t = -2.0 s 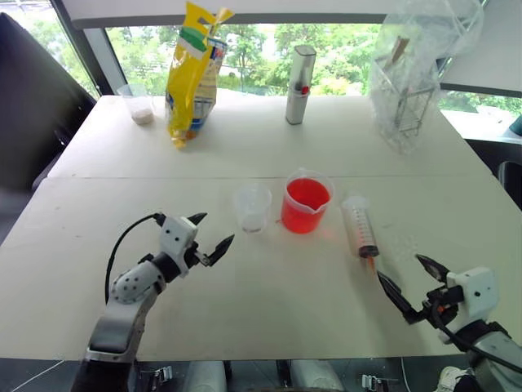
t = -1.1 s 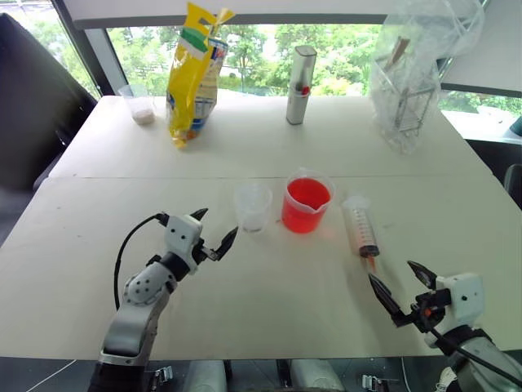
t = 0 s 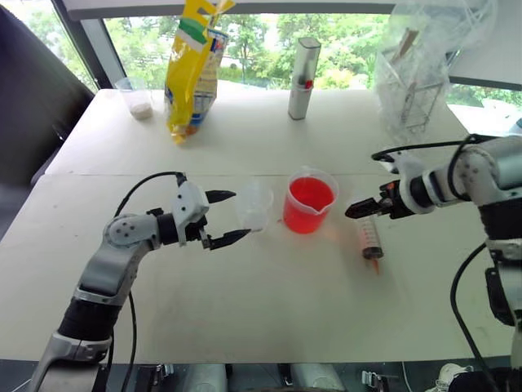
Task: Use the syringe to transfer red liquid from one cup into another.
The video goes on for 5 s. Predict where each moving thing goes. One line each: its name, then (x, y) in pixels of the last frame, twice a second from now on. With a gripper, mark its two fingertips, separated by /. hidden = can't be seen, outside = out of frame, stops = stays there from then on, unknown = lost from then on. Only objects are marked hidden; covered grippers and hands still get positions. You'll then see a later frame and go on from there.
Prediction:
clear plastic syringe: (361, 229) (364, 227) (354, 199) (335, 155) (310, 131) (304, 154) (303, 157) (308, 158) (313, 155) (313, 152) (310, 150)
left gripper: (237, 194)/(251, 229) (238, 187)/(253, 224) (238, 175)/(252, 212) (237, 160)/(248, 199) (237, 145)/(245, 185) (275, 102)/(281, 144) (297, 114)/(302, 134) (309, 118)/(312, 128) (315, 114)/(319, 121) (316, 107)/(319, 113) (314, 95)/(319, 111)
right gripper: (344, 214)/(356, 207) (348, 223)/(357, 207) (337, 199)/(348, 185) (315, 157)/(340, 148) (288, 134)/(321, 129) (286, 157)/(314, 150) (286, 160)/(313, 154) (290, 161)/(319, 155) stops

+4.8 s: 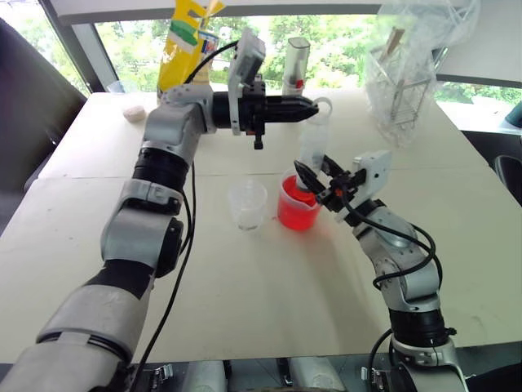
clear plastic syringe: (313, 150) (304, 150) (304, 134) (272, 127) (248, 143) (248, 152) (247, 157) (244, 162) (242, 165) (246, 151) (271, 118)
left gripper: (316, 104)/(319, 110) (311, 81)/(319, 112) (270, 57)/(284, 92) (228, 32)/(245, 60) (228, 43)/(243, 72) (242, 77)/(249, 96) (246, 99)/(249, 107) (244, 109)/(246, 115) (241, 115)/(243, 121) (238, 113)/(248, 133) (227, 126)/(241, 155)
right gripper: (294, 160)/(323, 154) (286, 163)/(315, 156) (285, 148)/(315, 140) (252, 143)/(283, 132) (231, 157)/(259, 145) (233, 166)/(259, 153) (232, 169)/(258, 157) (229, 170)/(255, 158) (226, 170)/(252, 157) (230, 158)/(257, 145) (252, 124)/(281, 113)

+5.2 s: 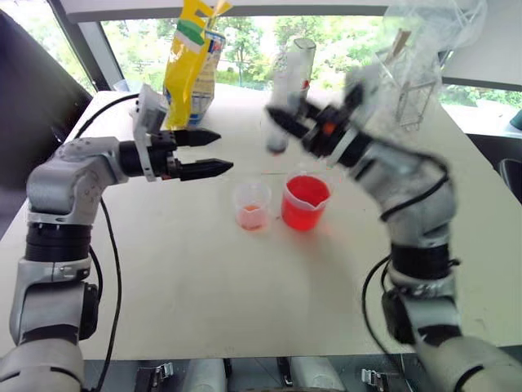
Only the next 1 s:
clear plastic syringe: (285, 103) (324, 156) (363, 210)
left gripper: (221, 136)/(234, 164) (232, 143)/(245, 173) (244, 149)/(255, 181)
right gripper: (265, 107)/(294, 98) (306, 157)/(328, 145) (347, 207)/(362, 192)

